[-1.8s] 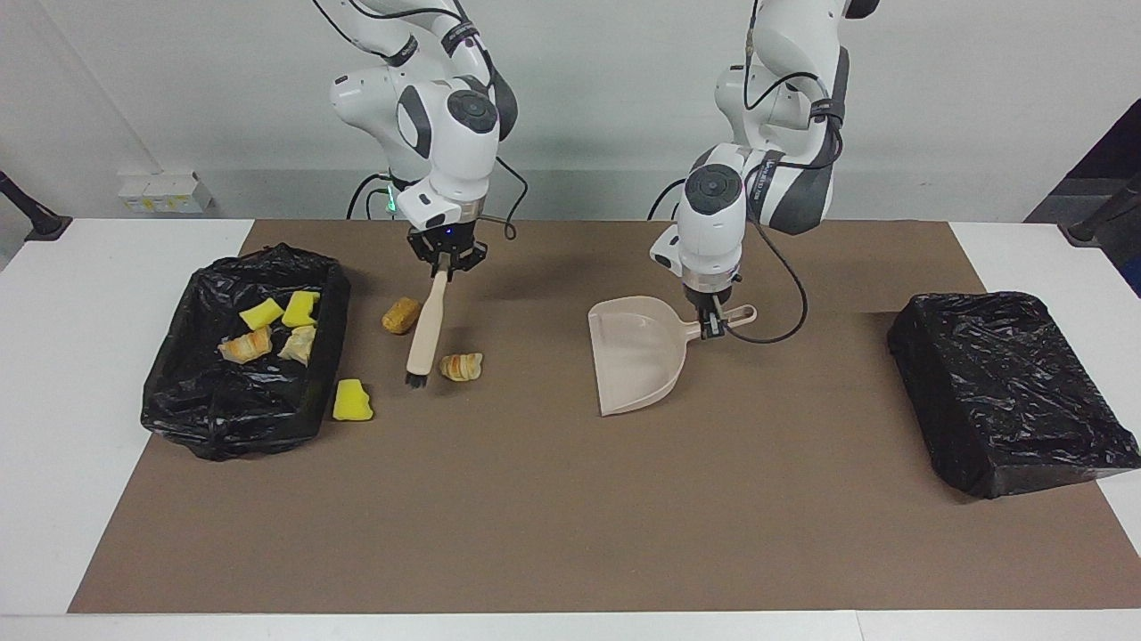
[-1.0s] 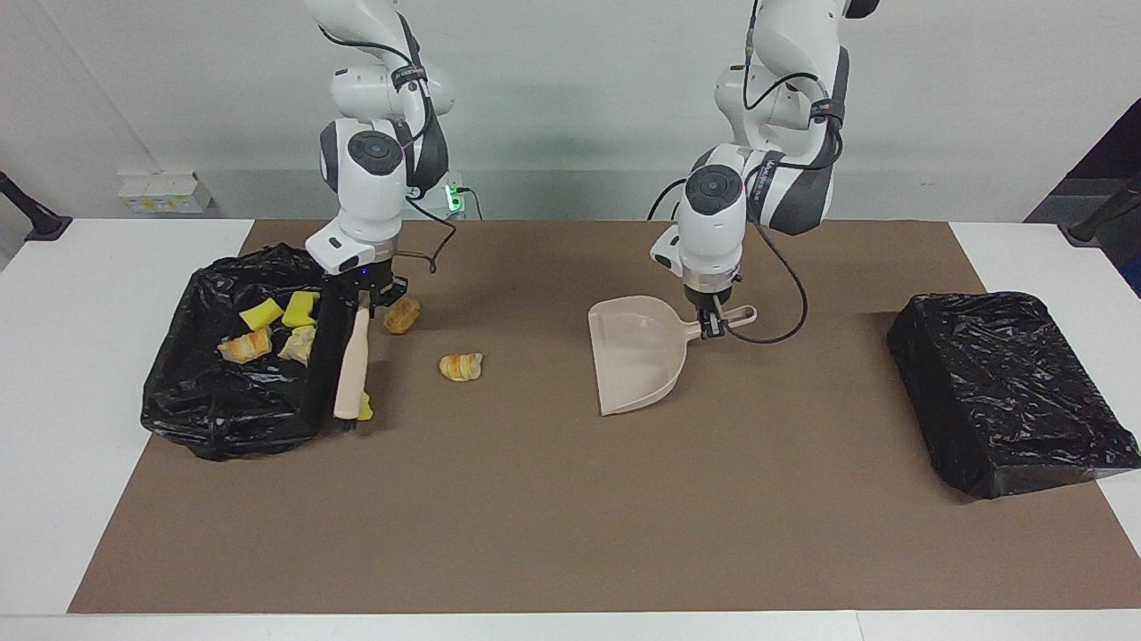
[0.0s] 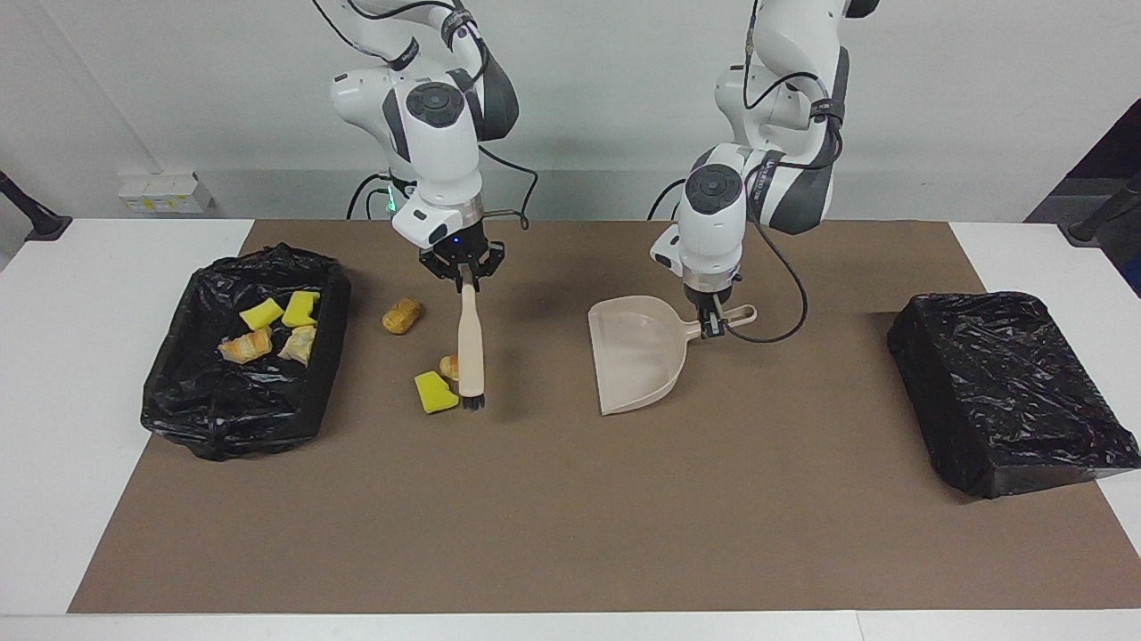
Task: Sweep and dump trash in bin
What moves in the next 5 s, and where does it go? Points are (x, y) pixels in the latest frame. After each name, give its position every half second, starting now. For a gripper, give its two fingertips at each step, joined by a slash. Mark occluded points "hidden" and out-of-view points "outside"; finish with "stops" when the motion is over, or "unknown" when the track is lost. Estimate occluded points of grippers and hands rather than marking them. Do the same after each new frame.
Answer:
beige hand brush: (471, 342) (420, 328) (386, 307) (372, 289) (392, 302) (427, 321) (477, 330) (538, 333) (611, 326) (597, 324) (476, 356)
yellow sponge piece: (435, 392) (435, 392) (435, 392) (435, 392) (435, 392) (435, 392) (452, 408) stops
brown oval bread roll: (401, 315) (401, 315) (401, 315) (402, 315) (414, 316) (452, 328) (505, 335) (565, 334) (640, 326) (645, 329) (644, 339)
small striped croissant: (462, 367) (462, 367) (462, 367) (462, 367) (462, 367) (462, 367) (499, 371) (561, 373) (640, 376) (653, 374) (659, 382)
robot's right gripper: (461, 290)/(475, 290) (414, 278)/(428, 277) (385, 255)/(398, 256) (378, 244)/(391, 245) (403, 259)/(415, 261) (440, 277)/(452, 279) (486, 280)/(498, 282) (541, 289)/(553, 290) (602, 277)/(614, 275) (586, 272)/(598, 269) (468, 299)/(482, 298)

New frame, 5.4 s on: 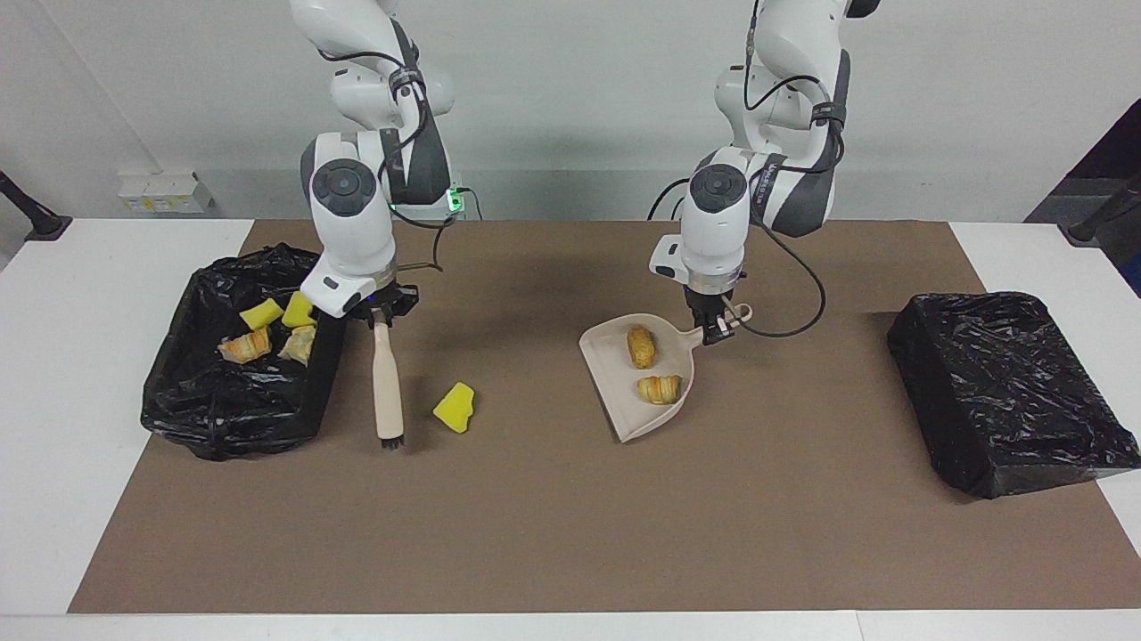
beige hand brush: (387, 379) (432, 388) (494, 375) (574, 348) (592, 342) (540, 342) (534, 323) (583, 283) (621, 262) stops
beige dustpan: (644, 369) (644, 369) (644, 369) (644, 367) (658, 360) (701, 351) (791, 331) (924, 306) (1033, 309) (1083, 328) (1101, 307)
yellow sponge piece: (455, 408) (467, 403) (520, 377) (600, 352) (650, 347) (686, 339) (771, 320) (900, 294) (1000, 294) (987, 338) (963, 360)
brown oval bread roll: (642, 345) (642, 345) (642, 345) (648, 344) (672, 340) (715, 334) (804, 315) (936, 291) (1045, 290) (1013, 318) (974, 336)
small striped croissant: (660, 388) (660, 388) (660, 388) (658, 387) (669, 382) (706, 375) (799, 357) (933, 331) (1038, 332) (1028, 373) (997, 409)
robot's left gripper: (701, 331)/(709, 343) (700, 330)/(708, 343) (700, 330)/(708, 342) (700, 329)/(708, 342) (708, 331)/(714, 344) (746, 332)/(752, 346) (867, 307)/(874, 321) (1003, 280)/(1015, 293) (1139, 278)/outside outside outside
robot's right gripper: (374, 326)/(388, 325) (413, 337)/(427, 335) (474, 324)/(486, 321) (560, 300)/(571, 295) (580, 295)/(592, 291) (523, 292)/(536, 288) (506, 278)/(519, 276) (578, 228)/(591, 227) (613, 221)/(624, 221) (608, 224)/(636, 222) (582, 237)/(628, 236)

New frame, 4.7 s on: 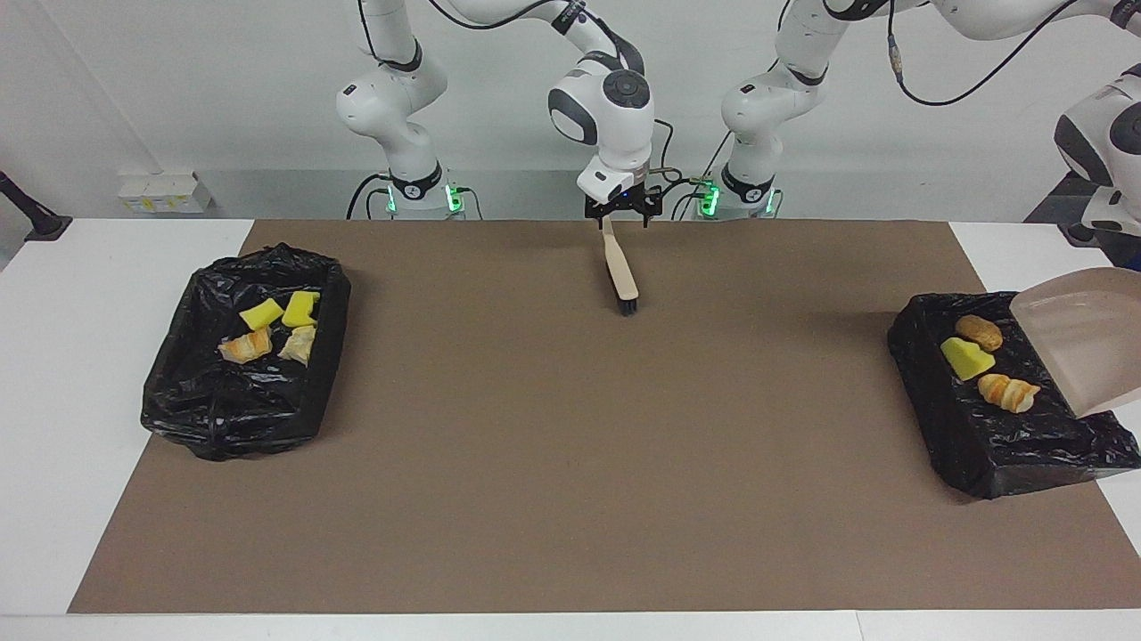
beige dustpan: (1095, 335) (1105, 291) (992, 311) (851, 371) (746, 403) (677, 404) (661, 402) (651, 401) stops
small striped croissant: (1007, 392) (992, 420) stops
robot's left gripper: outside outside (1069, 250)/(1084, 265) (913, 304)/(927, 318) (756, 345)/(772, 351) (672, 336)/(689, 338) (636, 334)/(652, 334) (631, 338)/(648, 337) (632, 336)/(681, 335) (756, 305)/(812, 312) (826, 241)/(889, 251)
robot's right gripper: (602, 228)/(642, 227) (562, 247)/(609, 244) (474, 293)/(524, 284) (355, 317)/(412, 311) (278, 300)/(339, 298) (222, 244)/(285, 250) (226, 242)/(288, 248) stops

